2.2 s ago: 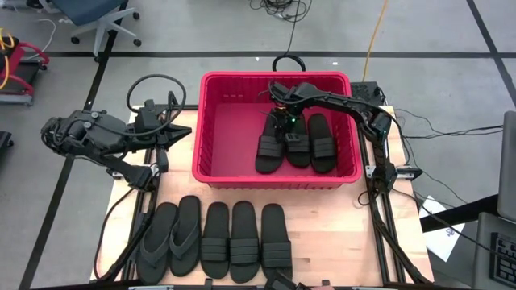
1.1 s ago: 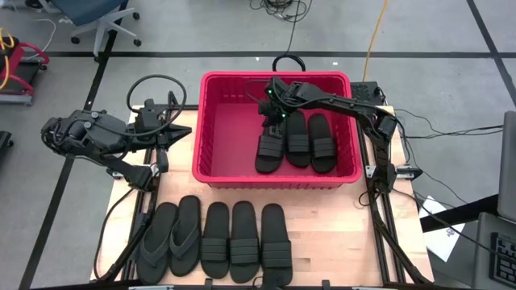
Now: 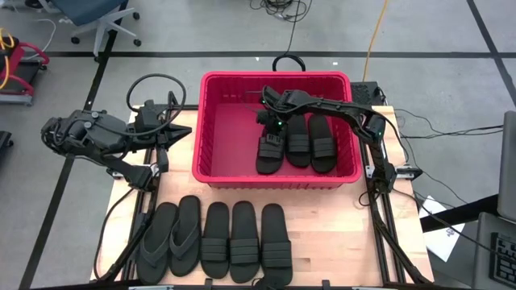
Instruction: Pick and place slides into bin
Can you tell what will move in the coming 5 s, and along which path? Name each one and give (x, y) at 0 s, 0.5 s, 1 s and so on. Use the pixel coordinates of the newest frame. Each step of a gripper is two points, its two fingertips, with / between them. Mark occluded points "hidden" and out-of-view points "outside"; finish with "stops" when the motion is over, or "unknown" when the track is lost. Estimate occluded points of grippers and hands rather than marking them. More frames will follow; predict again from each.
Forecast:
robot's left gripper: (191, 130)/(191, 131) (191, 134)/(191, 136) (194, 147)/(194, 149) (204, 155)/(204, 156) (249, 198)/(249, 199) (278, 228)/(278, 229) (273, 241)/(271, 250) (274, 236)/(273, 253) (274, 243)/(274, 259) (277, 249)/(276, 252) (275, 264)/(275, 264)
robot's right gripper: (263, 137)/(263, 137) (264, 126)/(264, 126) (267, 118)/(267, 118) (280, 161)/(279, 161) (323, 169)/(323, 169) (344, 179)/(344, 179) (336, 177)/(336, 177) (331, 174)/(331, 174) (335, 175)/(335, 175) stops

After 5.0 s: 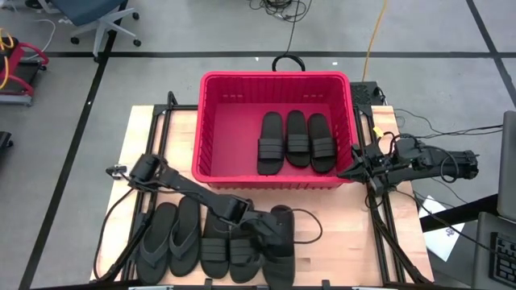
black slide sandal: (279, 247) (250, 217) (227, 176) (226, 139) (240, 128) (243, 129) (243, 133) (242, 134) (241, 135) stops
robot's left gripper: (275, 264)/(275, 264) (255, 247)/(255, 247) (220, 196)/(220, 196) (222, 128)/(222, 128) (239, 137)/(239, 137) (241, 135)/(241, 136) (242, 139)/(242, 139) (242, 138)/(242, 139) (243, 142)/(243, 142) stops
robot's right gripper: (338, 176)/(338, 176) (338, 180)/(338, 180) (337, 179)/(337, 179) (332, 166)/(332, 165) (329, 157)/(329, 156) (330, 150)/(330, 150) stops

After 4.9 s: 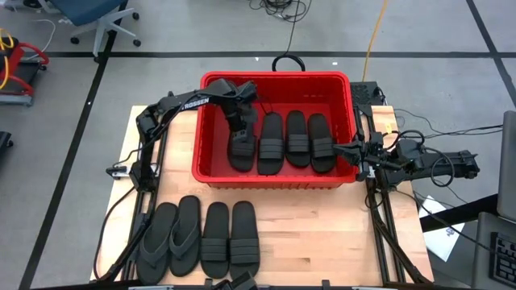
robot's left gripper: (245, 140)/(245, 141) (244, 140)/(246, 144) (243, 127)/(241, 134) (218, 137)/(218, 137) (210, 162)/(210, 163) (169, 150)/(169, 150) (168, 153)/(168, 153) (181, 145)/(181, 146) (183, 158)/(183, 158) stops
robot's right gripper: (332, 147)/(332, 147) (332, 147)/(332, 147) (332, 147)/(332, 147) (335, 143)/(335, 143) (323, 145)/(323, 145) (282, 165)/(282, 165) (269, 190)/(269, 190) (267, 212)/(266, 207) (252, 234)/(250, 224) (249, 250)/(247, 240) (250, 250)/(249, 238)

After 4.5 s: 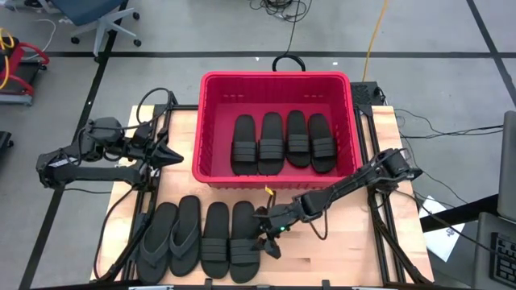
black slide sandal: (244, 242) (245, 242) (246, 243) (257, 236) (288, 193) (323, 130) (320, 135) (322, 134) stops
robot's left gripper: (183, 160)/(182, 161) (183, 160)/(182, 161) (183, 161)/(183, 162) (184, 162)/(183, 163) (186, 157)/(185, 158) (187, 151)/(187, 152) (185, 160)/(184, 162) (187, 156)/(186, 157) (193, 144)/(193, 145) (198, 142)/(198, 143) (198, 147)/(198, 148)
robot's right gripper: (249, 250)/(247, 240) (250, 250)/(249, 238) (248, 248)/(248, 247) (264, 257)/(263, 257) (295, 204)/(295, 204) (325, 138)/(325, 137) (317, 147)/(317, 146) (325, 142)/(325, 142) (331, 140)/(331, 140) (330, 133)/(330, 129) (332, 129)/(332, 122)

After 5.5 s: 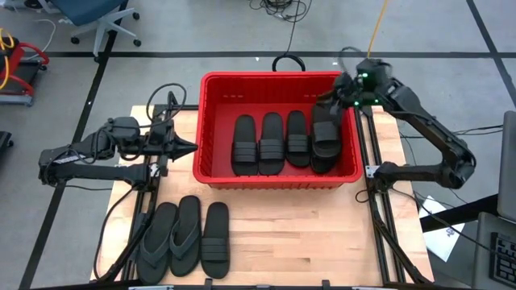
black slide sandal: (215, 240) (215, 240) (215, 240) (215, 240) (215, 240) (215, 240) (215, 240) (217, 245) (222, 236) (229, 201) (245, 120)
robot's left gripper: (197, 148)/(197, 149) (193, 168)/(192, 170) (216, 171)/(216, 171) (225, 164)/(225, 164) (222, 219)/(222, 219) (208, 230)/(207, 235) (213, 236)/(210, 249) (217, 252)/(214, 259) (220, 259)/(220, 260) (223, 221)/(223, 221) (239, 124)/(239, 124)
robot's right gripper: (316, 103)/(318, 98) (324, 112)/(324, 112) (333, 136)/(333, 136) (350, 155)/(350, 155) (349, 147)/(349, 147) (348, 146)/(348, 146) (348, 146)/(348, 146) (348, 147)/(348, 147) (350, 152)/(350, 152) (350, 155)/(350, 155) (346, 154)/(346, 154)

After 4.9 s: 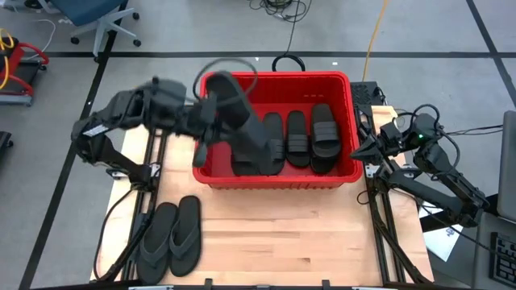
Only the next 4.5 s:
black slide sandal: (241, 122) (260, 116) (280, 110) (294, 127) (297, 131) stops
robot's left gripper: (237, 137)/(237, 137) (261, 121)/(261, 121) (277, 121)/(277, 121) (291, 139)/(291, 139) (293, 140)/(293, 140) (300, 134)/(299, 138) (303, 124)/(301, 133) (292, 99)/(292, 101) (224, 98)/(224, 98) (215, 143)/(215, 143)
robot's right gripper: (350, 155)/(350, 155) (341, 151)/(341, 151) (337, 134)/(337, 134) (334, 131)/(334, 131) (334, 130)/(334, 130) (334, 131)/(334, 131) (334, 134)/(334, 134) (334, 136)/(334, 136) (329, 142)/(329, 142) (330, 150)/(330, 150)

